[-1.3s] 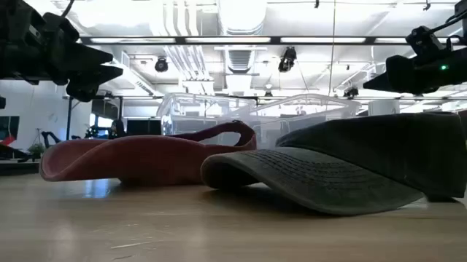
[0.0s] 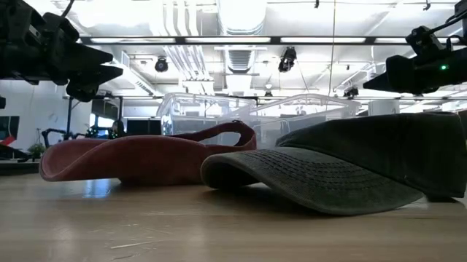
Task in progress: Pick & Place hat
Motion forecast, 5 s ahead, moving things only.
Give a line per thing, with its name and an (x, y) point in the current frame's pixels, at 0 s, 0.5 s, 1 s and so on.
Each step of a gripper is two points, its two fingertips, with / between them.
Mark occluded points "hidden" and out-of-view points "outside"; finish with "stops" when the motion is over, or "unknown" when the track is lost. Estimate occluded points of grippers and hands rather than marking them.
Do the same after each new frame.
red visor hat: (149, 156) (149, 156) (149, 156) (149, 156) (149, 156) (149, 156) (149, 156) (149, 156) (149, 156) (148, 157) (164, 106)
robot's left gripper: (120, 78)/(111, 67) (120, 78)/(111, 67) (120, 78)/(111, 67) (120, 78)/(111, 67) (120, 78)/(111, 67) (125, 75)/(123, 76) (118, 32)/(109, 9) (129, 40)/(124, 19) (95, 116)/(104, 101) (107, 145)/(117, 133) (110, 149)/(111, 148)
robot's right gripper: (363, 86)/(373, 86) (362, 81)/(371, 90) (361, 53)/(358, 80) (415, 46)/(419, 81) outside/(456, 68) (399, 72)/(404, 98) (355, 131)/(373, 154) (326, 110)/(344, 136) (328, 117)/(343, 141) stops

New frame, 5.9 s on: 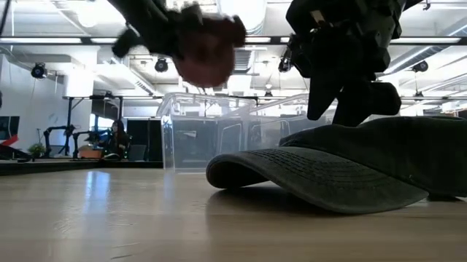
red visor hat: (207, 51) (189, 91) (170, 131) stops
dark gray visor hat: (347, 164) (347, 164) (347, 164) (347, 164) (343, 169) (332, 170) (328, 145) (300, 63) (272, 40) (287, 92) (301, 121)
clear plastic bin: (207, 133) (186, 133) (166, 132) stops
robot's left gripper: (185, 60)/(185, 60) (150, 98)/(152, 98) (157, 71)/(164, 70) (197, 1)/outside (176, 137)/(195, 98) (221, 168)/(244, 124) (240, 126)/(242, 121) outside (246, 26)/(246, 25) (285, 65)/(285, 65) (291, 79)/(298, 72)
robot's right gripper: (313, 118)/(332, 139) (313, 118)/(333, 139) (319, 109)/(336, 133) (380, 84)/(393, 115) (370, 148)/(397, 167) (343, 142)/(367, 171) (319, 79)/(336, 124) outside outside/(381, 24) (375, 8)/(386, 32) (377, 7)/(386, 31)

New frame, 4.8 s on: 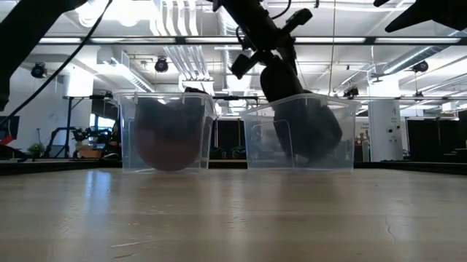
dark gray visor hat: (301, 115) (301, 129) (301, 135) (301, 135) (301, 135) (301, 135) (301, 135) (301, 135) (301, 135) (301, 135) (301, 139)
dark green hat: hidden hidden hidden hidden hidden (366, 164) (369, 159) (373, 147) (365, 116) (285, 16) (298, 95)
robot's left gripper: (292, 74)/(294, 72) (287, 39)/(299, 27) outside (305, 120)/(326, 87) (251, 141)/(284, 95) (243, 155)/(268, 126) (256, 168)/(276, 139) (289, 126)/(301, 103) (286, 49)/(286, 48) outside (276, 62)/(276, 62)
robot's right gripper: (376, 8)/(386, 31) (406, 18)/(412, 41) outside outside (335, 139)/(368, 173) (308, 118)/(339, 153) (305, 120)/(336, 155) (306, 110)/(335, 146) outside outside outside/(377, 16)

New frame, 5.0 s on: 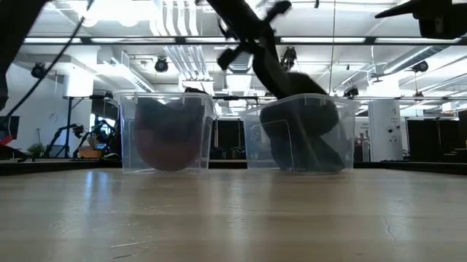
dark green hat: (298, 95) (296, 108) (298, 112) stops
robot's left gripper: (276, 62)/(276, 62) (277, 82)/(281, 79) (273, 66)/(282, 60) outside outside outside (145, 4)/outside (140, 52)/(137, 40) (136, 52)/(133, 40) (125, 54)/(122, 46) (119, 72)/(114, 64)
robot's right gripper: outside/(377, 16) outside/(374, 17) outside/(374, 17) outside/(371, 15) outside outside/(380, 6) (383, 14)/(369, 44) (371, 12)/(362, 37) (370, 14)/(361, 38) stops

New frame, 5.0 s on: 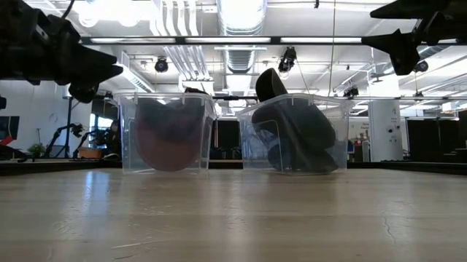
robot's right gripper: (370, 16)/(361, 40) (370, 16)/(361, 40) (370, 16)/(361, 40) (376, 6)/(365, 31) outside/(400, 9) (410, 37)/(382, 52) stops

